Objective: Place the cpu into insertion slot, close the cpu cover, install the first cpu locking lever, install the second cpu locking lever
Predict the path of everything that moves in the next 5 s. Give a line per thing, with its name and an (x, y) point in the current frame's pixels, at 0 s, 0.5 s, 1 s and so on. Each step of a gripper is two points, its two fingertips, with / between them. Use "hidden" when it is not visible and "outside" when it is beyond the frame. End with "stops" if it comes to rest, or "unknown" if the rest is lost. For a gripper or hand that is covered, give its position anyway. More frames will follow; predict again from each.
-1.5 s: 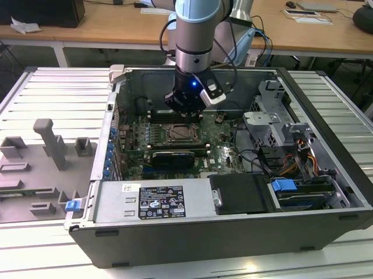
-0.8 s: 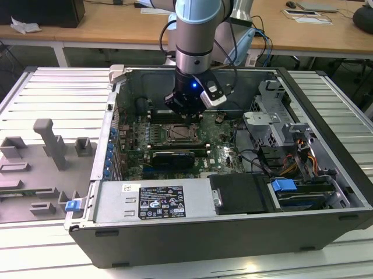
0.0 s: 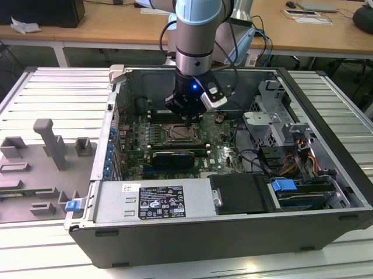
gripper: (189, 125)/(188, 125) (189, 120)/(189, 120) (189, 121)/(189, 121) (190, 125)/(190, 125) (190, 127)/(190, 127) (191, 131)/(190, 131) (191, 135)/(191, 135) (190, 137)/(190, 137) (181, 138)/(181, 138) (176, 139)/(176, 139) (175, 142)/(175, 142)

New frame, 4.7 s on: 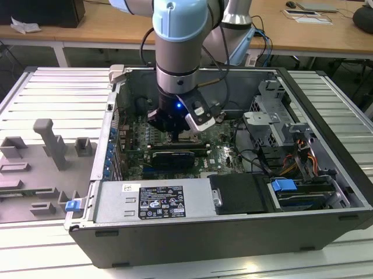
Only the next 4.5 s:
gripper: (176, 140)/(175, 140) (174, 142)/(173, 142) (170, 142)/(170, 142) (169, 143)/(169, 143) (168, 144)/(168, 144) (167, 143)/(167, 143) (166, 143)/(166, 143) (166, 141)/(166, 141) (166, 139)/(166, 139) (166, 137)/(166, 137)

